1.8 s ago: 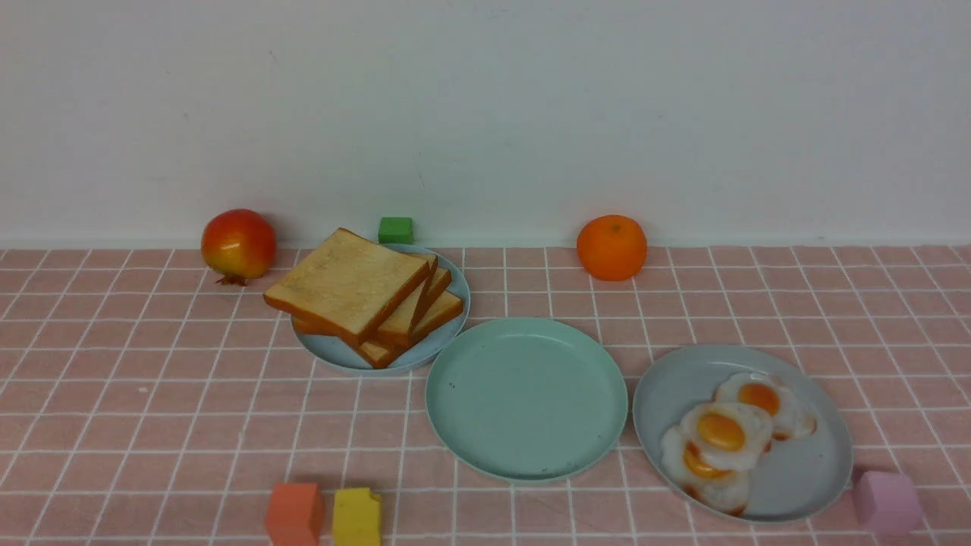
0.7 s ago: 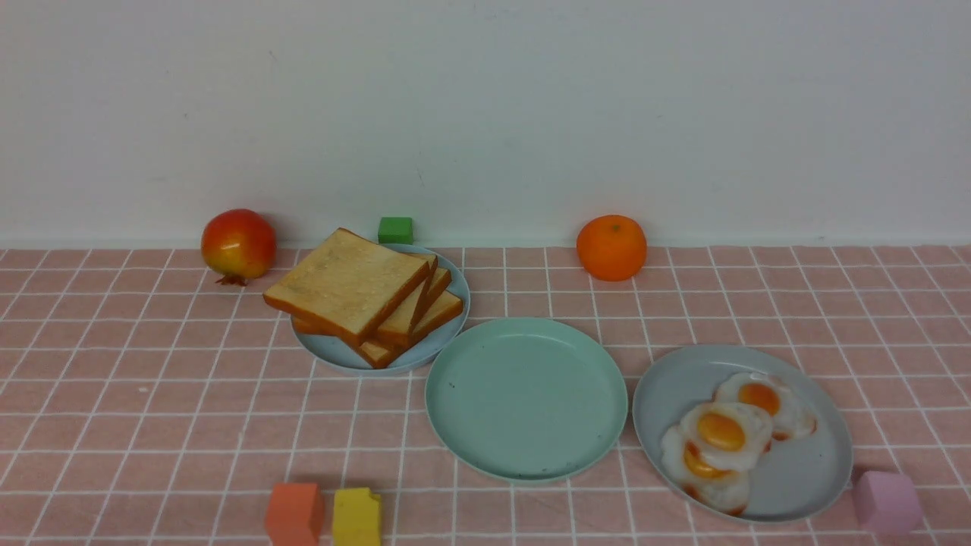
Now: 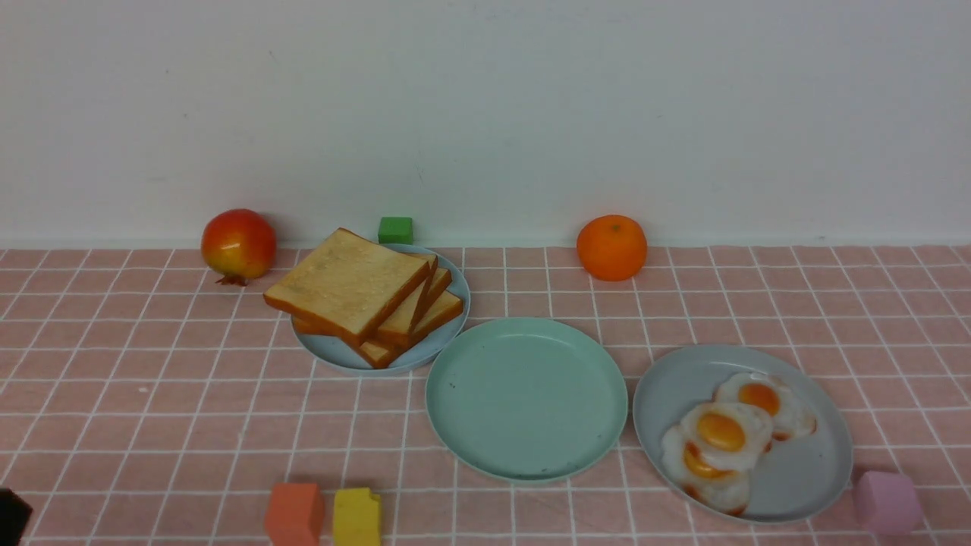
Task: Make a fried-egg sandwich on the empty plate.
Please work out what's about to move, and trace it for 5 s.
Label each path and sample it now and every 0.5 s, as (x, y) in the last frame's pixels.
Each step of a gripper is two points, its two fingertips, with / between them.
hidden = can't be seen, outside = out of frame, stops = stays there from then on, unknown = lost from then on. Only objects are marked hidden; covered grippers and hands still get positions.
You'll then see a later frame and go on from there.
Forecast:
slice of toast: (347, 284) (347, 284) (347, 284) (347, 284) (347, 284) (347, 284) (347, 284) (347, 284) (354, 283) (378, 251) (463, 267)
robot's left gripper: outside/(7, 518) outside outside (77, 250)/(104, 239) (187, 298)/(219, 290) (229, 283)/(254, 264) (242, 312)/(278, 273) (271, 306)/(298, 265) (288, 303)/(296, 291) (288, 261)/(293, 254) (430, 264)/(437, 258)
robot's right gripper: outside outside outside outside (871, 478)/(902, 471) (870, 480)/(901, 473) (849, 476)/(878, 471) (839, 473)/(867, 469) (837, 451)/(865, 448) (837, 451)/(865, 448) (839, 434)/(868, 431)

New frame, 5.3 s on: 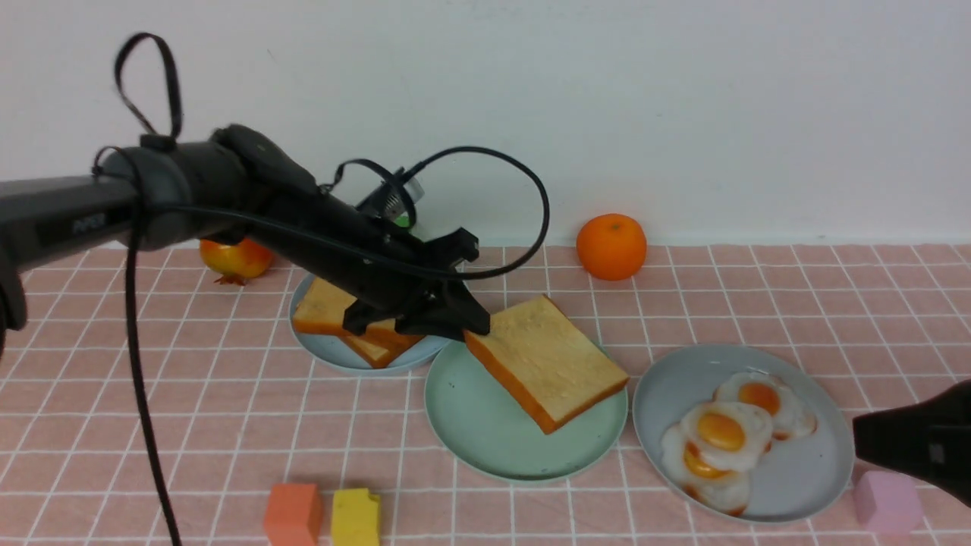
slice of toast: (545, 362) (524, 379) (513, 395) (517, 398) stops
robot's left gripper: (479, 333)/(488, 328) (463, 348)/(473, 343) (418, 360)/(478, 341) (340, 274)/(403, 267) (294, 324)/(334, 323) (297, 325)/(331, 324) (298, 322)/(332, 321) (299, 320)/(333, 319) (299, 320)/(333, 319) (300, 319)/(333, 318) (300, 296)/(334, 293)
robot's right gripper: (850, 439)/(880, 434) (852, 442)/(882, 437) (859, 449)/(907, 445) (760, 460)/(816, 412) (686, 463)/(727, 406) (694, 456)/(729, 416) (686, 478)/(717, 439) (696, 462)/(706, 448) (701, 427)/(709, 419) (617, 374)/(624, 363) (516, 404)/(520, 393)

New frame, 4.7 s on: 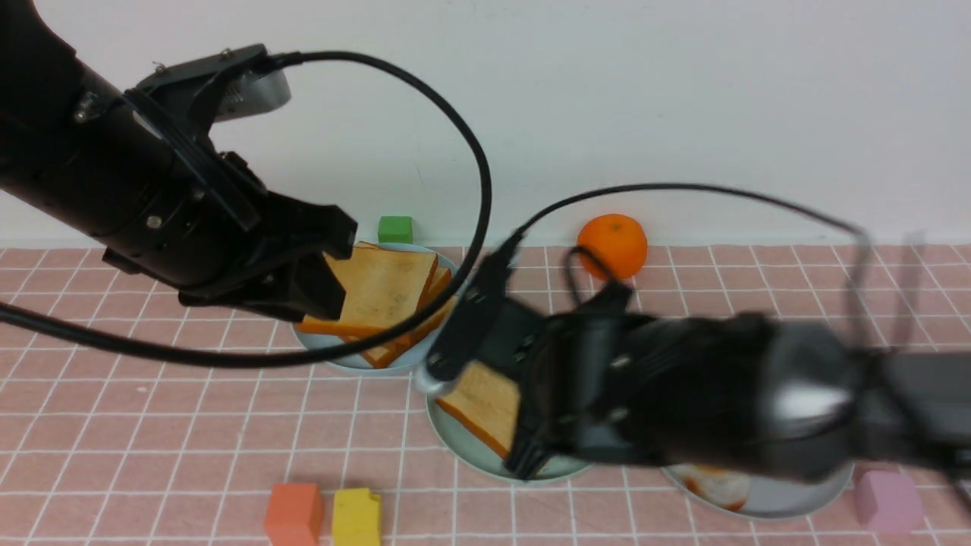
slice of toast: (366, 293) (366, 293) (366, 293) (366, 293) (366, 293) (366, 293) (368, 292) (372, 288) (376, 237) (505, 302) (517, 350)
robot's left gripper: (305, 302)/(338, 300) (293, 296)/(328, 293) (292, 296)/(326, 293) (240, 259)/(276, 254) (242, 310)/(277, 289) (276, 334)/(316, 289) (296, 336)/(322, 297) (311, 318)/(318, 308) (304, 252)/(311, 242) (411, 298)/(421, 291) (444, 368)/(453, 362)
robot's right gripper: (548, 380)/(553, 369) (499, 404)/(505, 393) (485, 443)/(515, 394) (487, 444)/(528, 405) (549, 378)/(599, 366) (577, 356)/(626, 340) (578, 351)/(627, 336) (574, 351)/(623, 337) (593, 334)/(642, 320) (790, 293)/(851, 287) (803, 288)/(864, 284)

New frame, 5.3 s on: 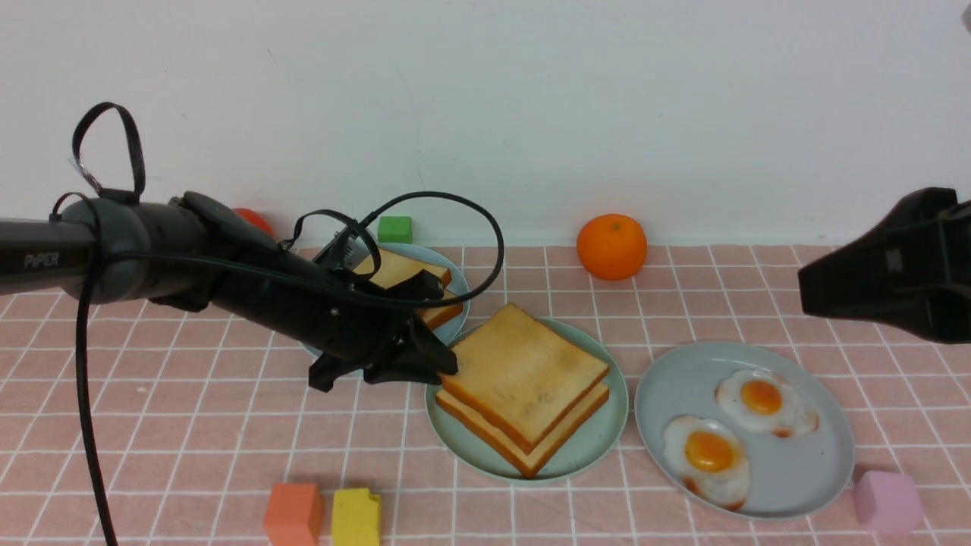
robot's left gripper: (446, 375)/(455, 368) (431, 392)/(460, 370) (354, 349)/(415, 327) (329, 254)/(337, 252) (88, 426)/(90, 426) outside outside outside outside outside outside
robot's right gripper: (804, 293)/(866, 289) (806, 299)/(868, 295) outside outside outside outside outside stops

